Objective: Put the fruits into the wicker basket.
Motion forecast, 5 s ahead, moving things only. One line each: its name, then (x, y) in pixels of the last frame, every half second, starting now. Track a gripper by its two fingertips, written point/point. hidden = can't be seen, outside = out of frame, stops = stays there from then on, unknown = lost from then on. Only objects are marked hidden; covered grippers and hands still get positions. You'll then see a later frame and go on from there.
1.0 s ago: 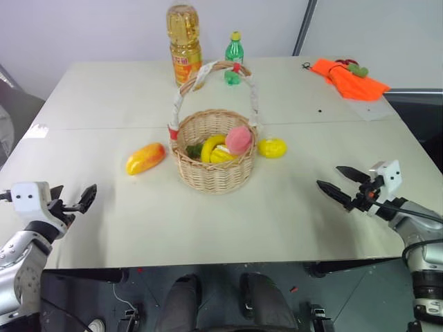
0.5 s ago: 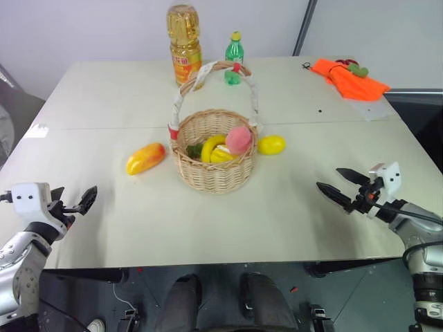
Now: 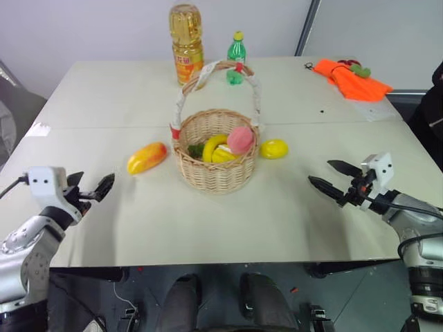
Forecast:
yellow-red mango: (145, 158) (145, 158) (145, 158) (136, 154) (140, 148) (182, 143) (189, 145) stops
yellow lemon: (273, 149) (273, 147) (273, 147) (273, 147) (273, 147) (273, 147) (273, 147) (278, 147) (285, 146) (258, 146) (197, 145)
left gripper: (84, 172)/(114, 173) (118, 145)/(145, 156) (135, 145)/(157, 157) (131, 145)/(153, 158) (141, 134)/(163, 150) (195, 118)/(215, 143) (194, 147)/(209, 176) (177, 162)/(193, 188) (172, 161)/(188, 187) (167, 158)/(184, 183) (164, 158)/(183, 182)
right gripper: (327, 161)/(308, 176) (302, 151)/(285, 176) (264, 148)/(253, 185) (252, 154)/(242, 194) (260, 152)/(248, 190) (274, 149)/(260, 182) (298, 142)/(277, 160) (296, 137)/(277, 150) (295, 137)/(279, 147) (281, 128)/(263, 146) (242, 114)/(221, 142)

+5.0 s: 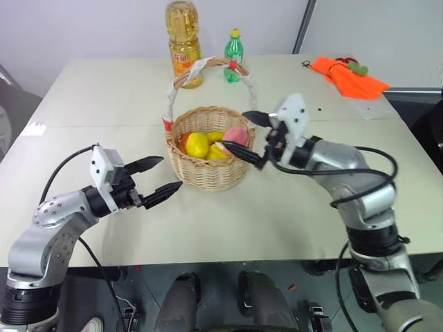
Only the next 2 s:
yellow-red mango: (188, 145) (185, 145) (204, 140) (292, 117) (313, 115)
yellow lemon: (197, 145) (195, 148) (215, 144) (294, 126) (312, 125)
wicker basket: (210, 137) (206, 136) (229, 133) (319, 117) (340, 115)
left gripper: (164, 158)/(183, 182) (170, 152)/(190, 176) (172, 148)/(192, 171) (182, 145)/(202, 167) (160, 155)/(182, 171)
right gripper: (242, 114)/(221, 142) (265, 103)/(244, 119) (275, 107)/(267, 109) (368, 105)/(359, 105) (387, 126)/(361, 132)

